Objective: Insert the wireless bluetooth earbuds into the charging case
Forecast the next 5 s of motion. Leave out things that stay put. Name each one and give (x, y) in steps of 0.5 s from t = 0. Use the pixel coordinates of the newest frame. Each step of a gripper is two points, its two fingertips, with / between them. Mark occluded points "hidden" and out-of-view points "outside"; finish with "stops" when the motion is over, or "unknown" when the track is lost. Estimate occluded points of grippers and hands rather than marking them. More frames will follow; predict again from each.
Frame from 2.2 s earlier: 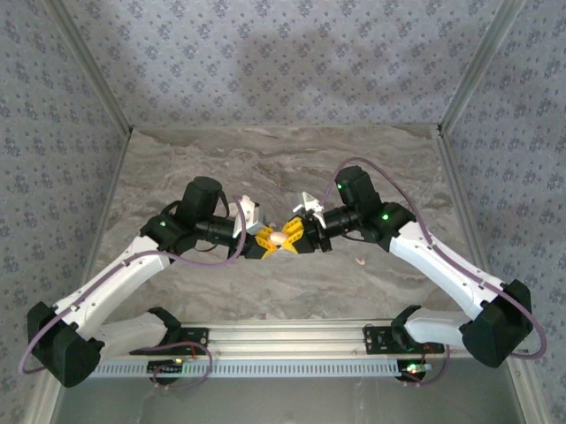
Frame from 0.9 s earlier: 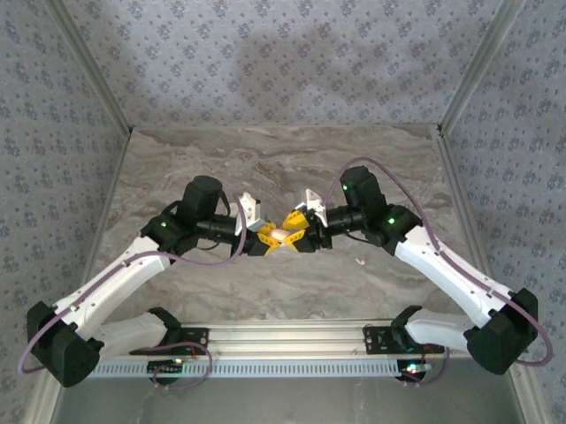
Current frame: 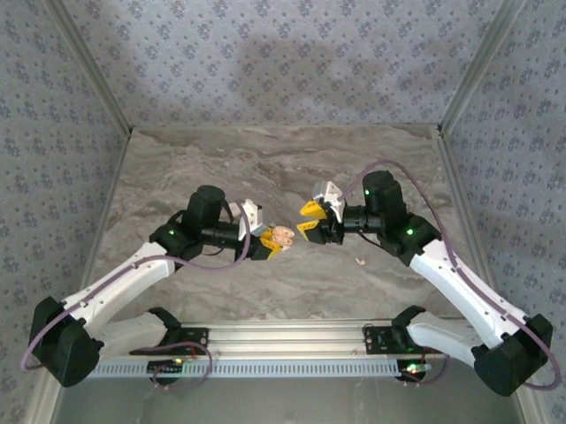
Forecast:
robot's right gripper: (298, 227)/(301, 213) (305, 223)/(313, 214) (340, 251)/(351, 254) (357, 266)/(367, 273) (356, 257)/(365, 264) (355, 240)/(365, 246) (357, 262)/(367, 269) (354, 260)/(363, 266) (350, 242)/(358, 247) (349, 239)/(360, 239) (354, 253)/(364, 249)

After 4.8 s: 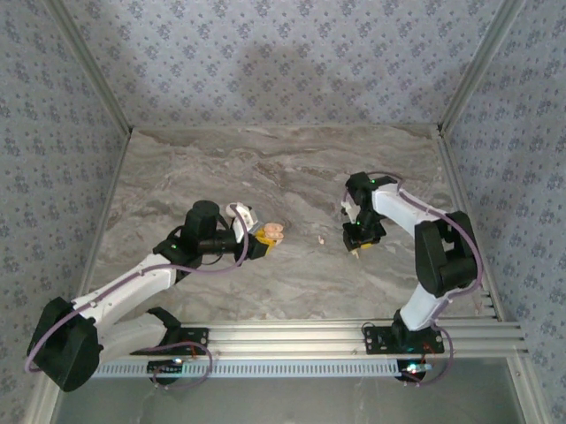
pink charging case: (273, 232) (272, 232) (272, 231) (272, 230) (272, 229) (274, 226) (277, 223) (284, 225) (287, 226) (287, 224) (286, 221)
robot's left gripper: (272, 237)/(274, 243) (271, 238)/(273, 243) (270, 237)/(272, 242) (269, 236)/(272, 242) (272, 233)/(274, 238) (272, 231)/(275, 236) (276, 228)/(278, 233) (283, 229)/(286, 235) (286, 229)/(289, 235) (286, 225)/(289, 231) (286, 223)/(289, 229)
robot's right gripper: (352, 249)/(363, 247) (351, 254)/(361, 250) (348, 257)/(358, 253) (350, 256)/(357, 252) (347, 248)/(354, 246) (342, 235)/(348, 235) (321, 222)/(327, 221) (303, 217)/(308, 215) (297, 217)/(303, 214) stops

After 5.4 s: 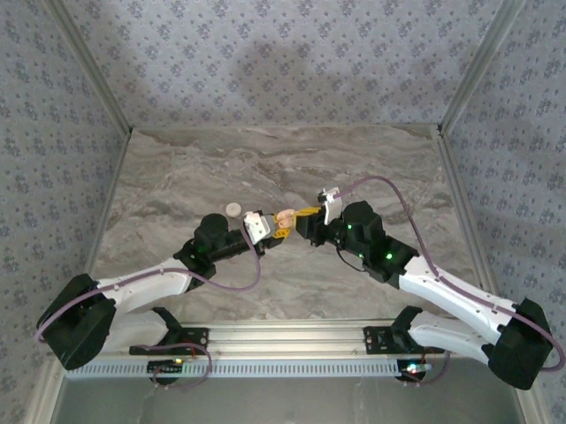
pink charging case: (286, 219) (285, 219) (284, 218) (284, 218) (283, 216) (282, 216) (282, 215) (281, 213) (274, 213) (268, 214) (263, 215)
pink earbud: (292, 218) (291, 218) (290, 218) (289, 218) (287, 218) (286, 218) (285, 218) (287, 216) (280, 216) (273, 216) (268, 216)
robot's left gripper: (286, 222)/(289, 228) (285, 222)/(288, 228) (285, 221)/(288, 227) (284, 221)/(287, 227) (282, 219)/(286, 225) (282, 219)/(285, 225) (282, 218)/(285, 224) (282, 216)/(285, 223) (276, 215)/(280, 222) (267, 218)/(271, 224) (262, 220)/(266, 225)
robot's right gripper: (294, 216)/(299, 213) (293, 215)/(298, 212) (291, 216)/(296, 213) (291, 217)/(296, 214) (290, 218)/(295, 215) (287, 218)/(293, 215) (284, 221)/(296, 215) (297, 213)/(307, 208) (318, 220)/(328, 221) (317, 231)/(328, 233) (313, 231)/(323, 231)

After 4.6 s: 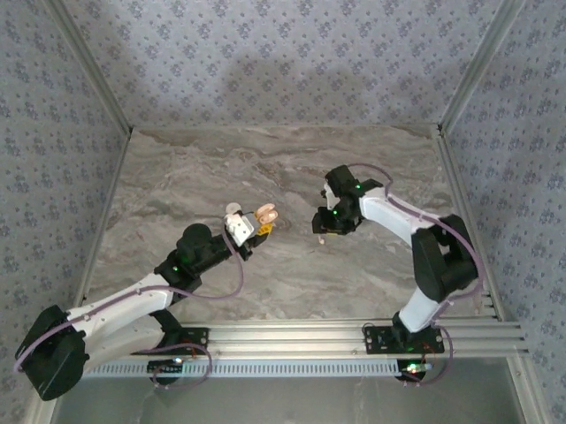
robot's right gripper: (316, 232)/(327, 232) (314, 233)/(324, 233) (313, 235)/(322, 235) (308, 241)/(315, 240) (307, 238)/(316, 236) (323, 254)/(335, 256) (317, 247)/(328, 249) (313, 238)/(322, 239) (320, 244)/(330, 245) (314, 242)/(323, 243) (314, 244)/(322, 244)

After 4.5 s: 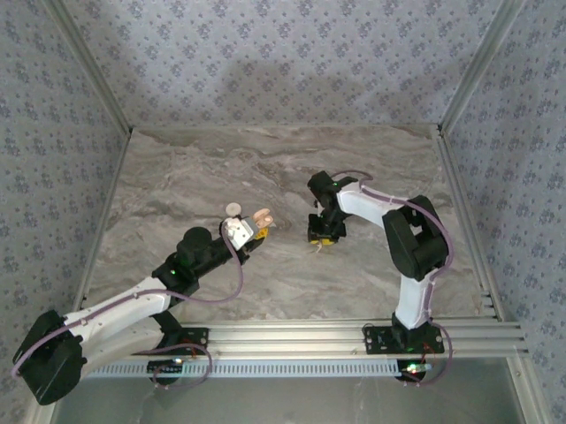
pink charging case: (263, 218) (263, 219) (264, 219) (266, 220) (274, 220) (282, 221) (285, 219) (284, 219) stops
pink earbud: (268, 219) (269, 220) (269, 221) (271, 222) (279, 222) (288, 223) (289, 222) hidden hidden hidden hidden
pink earbud: (318, 247) (319, 248) (319, 248) (319, 248) hidden hidden (289, 218) (283, 217) (279, 217) stops
robot's left gripper: (261, 222)/(266, 228) (261, 222)/(266, 228) (262, 223)/(266, 229) (263, 224)/(267, 230) (273, 227)/(277, 232) (281, 225)/(285, 231) (286, 222)/(289, 229) stops
robot's right gripper: (314, 242)/(323, 243) (314, 244)/(322, 244) (315, 245)/(322, 245) (317, 244)/(323, 244) (318, 225)/(323, 225) (315, 209)/(320, 208) (294, 220)/(298, 217) (284, 215)/(288, 211) (281, 213)/(286, 210) stops

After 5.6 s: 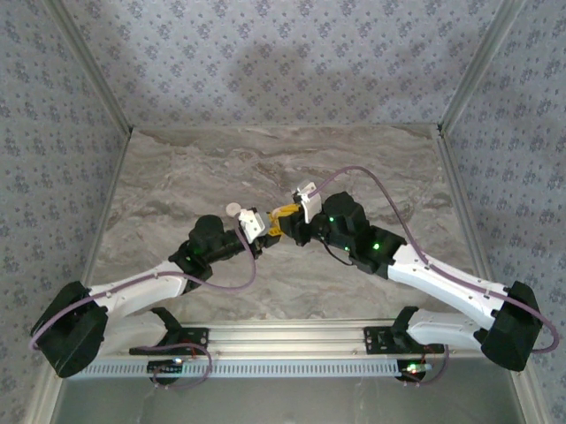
pink charging case: (279, 217) (279, 217) (272, 212) (265, 206) (249, 209) (238, 212) stops
pink earbud: hidden hidden hidden (267, 205) (255, 210) (244, 213) stops
pink earbud: (276, 220) (276, 220) (283, 243) (289, 266) (292, 276) hidden (290, 276) stops
robot's left gripper: (282, 220)/(286, 226) (282, 220)/(286, 226) (282, 219)/(286, 225) (274, 211)/(278, 216) (249, 214)/(253, 219) (240, 218)/(245, 221) stops
robot's right gripper: (277, 216)/(281, 212) (277, 217)/(282, 213) (278, 218)/(284, 213) (291, 220)/(298, 215) (300, 254)/(310, 255) (294, 279)/(305, 281) (286, 270)/(295, 272) (287, 262)/(297, 264) (285, 269)/(296, 270) (279, 265)/(288, 266) (285, 267)/(295, 267)

